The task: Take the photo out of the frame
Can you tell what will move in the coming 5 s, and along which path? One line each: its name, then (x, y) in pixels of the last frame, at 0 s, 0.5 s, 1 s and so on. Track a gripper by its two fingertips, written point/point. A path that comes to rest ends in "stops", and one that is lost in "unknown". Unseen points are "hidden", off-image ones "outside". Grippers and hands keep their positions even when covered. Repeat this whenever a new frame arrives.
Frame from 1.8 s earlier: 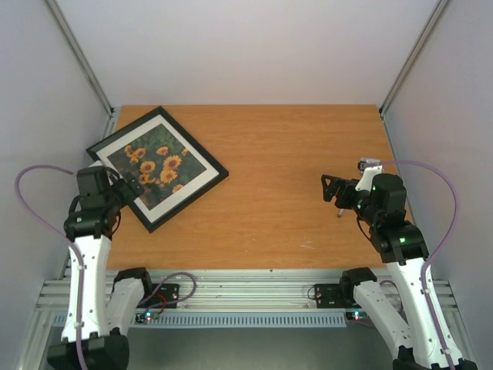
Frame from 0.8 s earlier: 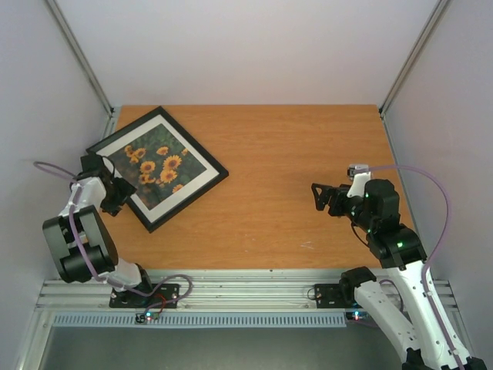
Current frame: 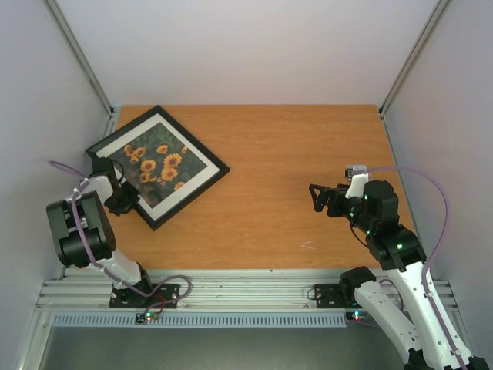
black picture frame with sunflower photo: (157, 166) (176, 168) (225, 179) (241, 181) (249, 180) (251, 179) (251, 179) (251, 179) (249, 182) (248, 186) (248, 187)
robot's left gripper: (134, 206)/(139, 202) (153, 208)/(158, 204) (187, 211)/(192, 210) (199, 210)/(204, 209) (203, 209)/(207, 208) (203, 209)/(210, 207) (204, 213)/(212, 211) (207, 212)/(213, 211) (205, 213)/(210, 212) stops
robot's right gripper: (308, 190)/(336, 178) (304, 192)/(331, 179) (283, 202)/(305, 185) (252, 231)/(266, 207) (238, 250)/(242, 221) (233, 254)/(234, 226) (238, 251)/(241, 224) (238, 251)/(242, 224) (237, 253)/(238, 226) (229, 246)/(226, 224) (233, 242)/(231, 231)

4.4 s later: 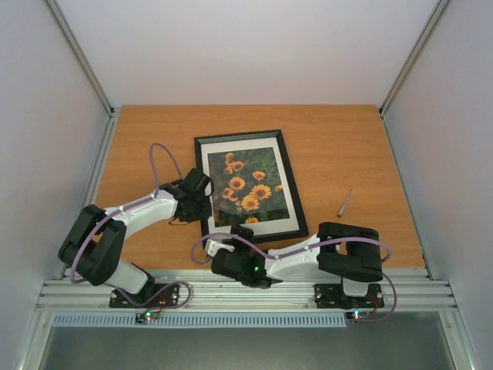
black picture frame with sunflower photo: (248, 186) (248, 187) (249, 187) (250, 187) (251, 186) (242, 186) (226, 185) (206, 181) (188, 177) (174, 175) (170, 173)
robot's left gripper: (202, 214)/(208, 213) (203, 215)/(208, 214) (197, 213)/(206, 209) (204, 214)/(213, 206) (208, 205)/(213, 200) (202, 203)/(205, 199) (186, 199)/(191, 195) (165, 181)/(172, 178) (162, 174)/(170, 172) (140, 158)/(150, 157) (163, 155)/(172, 155)
robot's right gripper: (230, 248)/(227, 224) (232, 242)/(229, 230) (235, 241)/(233, 232) (237, 240)/(235, 231) (237, 240)/(236, 230) (234, 240)/(234, 225) (220, 243)/(221, 222) (218, 248)/(222, 217) (206, 247)/(213, 211) (221, 226)/(235, 193) (213, 230)/(227, 197)

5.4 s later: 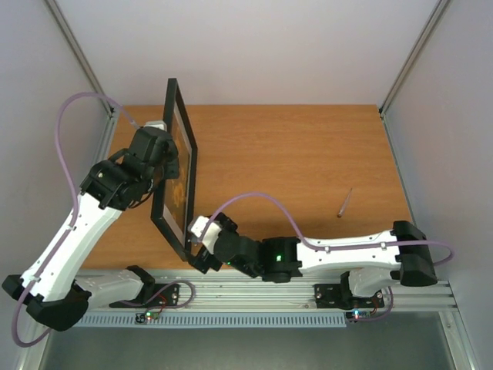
black picture frame with sunflower photo: (176, 171) (173, 167) (180, 166) (196, 166) (198, 163) (209, 157) (230, 152) (244, 152) (229, 165) (213, 184) (213, 192)
robot's left gripper: (163, 155)/(172, 155) (158, 156)/(167, 155) (160, 156)/(169, 154) (172, 155)/(180, 152) (163, 157)/(177, 151) (131, 150)/(157, 140) (140, 174)/(167, 165) (162, 211)/(184, 198) (174, 222)/(193, 209) (170, 222)/(189, 210) (163, 226)/(183, 214)
robot's right gripper: (186, 252)/(198, 217) (155, 245)/(171, 213) (169, 224)/(184, 202) (187, 210)/(201, 192) (196, 206)/(205, 195) (218, 187)/(225, 181) (249, 173)/(256, 169) (269, 173)/(275, 172) (259, 185)/(263, 185) (255, 208)/(262, 209) (257, 221)/(274, 221)

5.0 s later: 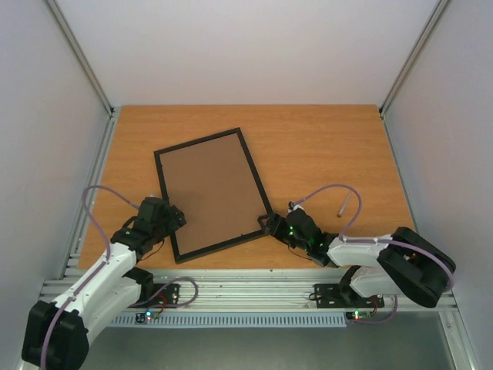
black picture frame with sunflower photo: (213, 193) (214, 194) (219, 194) (226, 195) (234, 195) (238, 196) stops
small clear-handled screwdriver: (344, 203) (344, 203) (344, 203) (344, 203) (344, 203) hidden hidden (343, 203) (340, 201) (330, 198) (293, 200)
robot's left gripper: (162, 226)/(182, 214) (158, 226)/(179, 214) (159, 224)/(183, 213) (169, 220)/(193, 212) (184, 214)/(208, 209) (179, 205)/(203, 196) (174, 201)/(198, 191) (179, 201)/(202, 191) (185, 198)/(207, 188) (195, 191)/(215, 181) (215, 201)/(230, 192)
robot's right gripper: (257, 221)/(275, 221) (267, 229)/(292, 222) (255, 212)/(276, 199) (254, 224)/(272, 213) (266, 238)/(284, 228) (284, 211)/(309, 201) (319, 198)/(343, 199) (333, 198)/(348, 201) (335, 200)/(343, 202) (326, 197)/(329, 197) (285, 196)/(287, 195)

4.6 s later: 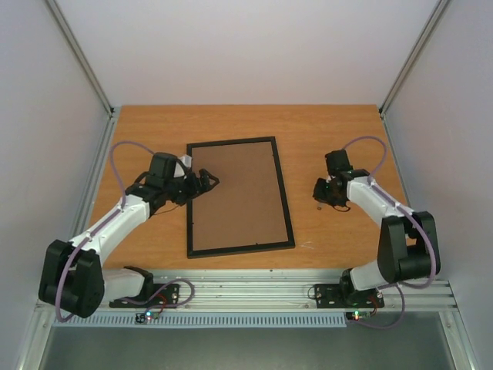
black picture frame with sunflower photo: (238, 196) (238, 196) (238, 196) (238, 196) (238, 196) (238, 196) (238, 196) (238, 196) (238, 196) (250, 192) (254, 190)
small clear-handled screwdriver: (322, 196) (283, 202) (256, 203) (248, 206) (240, 203) (234, 204) stops
robot's left gripper: (200, 191)/(220, 182) (219, 200)/(233, 192) (238, 196)/(246, 189) (245, 193)/(247, 192) (237, 188)/(237, 188) (229, 195)/(229, 194) (223, 197)/(225, 196) (182, 203)/(190, 197) (186, 206)/(196, 200) (203, 202)/(210, 198) (200, 200)/(211, 194)
robot's right gripper: (319, 194)/(321, 194) (278, 199)/(279, 198) (255, 207)/(256, 205) (248, 210)/(249, 208) (242, 212)/(246, 202) (236, 216)/(238, 206) (235, 213)/(236, 210) (237, 212)/(237, 209) (245, 204)/(244, 202) (249, 205)/(248, 202) (249, 206)/(249, 203)

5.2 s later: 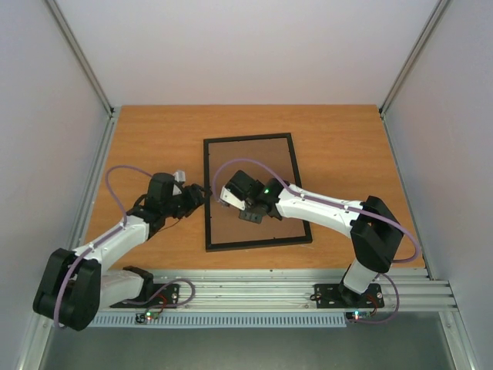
small clear-handled screwdriver: (230, 205) (229, 203) (232, 201) (234, 200) (235, 201) (235, 203) (234, 206) (234, 213) (233, 217) (232, 216) (230, 215)
robot's left gripper: (203, 200)/(212, 193) (219, 195)/(226, 188) (227, 190)/(227, 190) (231, 189)/(231, 189) (229, 191)/(229, 191) (214, 193)/(218, 189) (195, 207)/(202, 202) (202, 211)/(207, 207) (206, 209)/(209, 206) stops
robot's right gripper: (246, 204)/(246, 202) (240, 204)/(240, 201) (237, 204)/(237, 201) (236, 207)/(237, 201) (237, 207)/(237, 204) (240, 207)/(240, 203) (245, 209)/(244, 206) (244, 214)/(243, 211) (242, 220)/(241, 217) stops

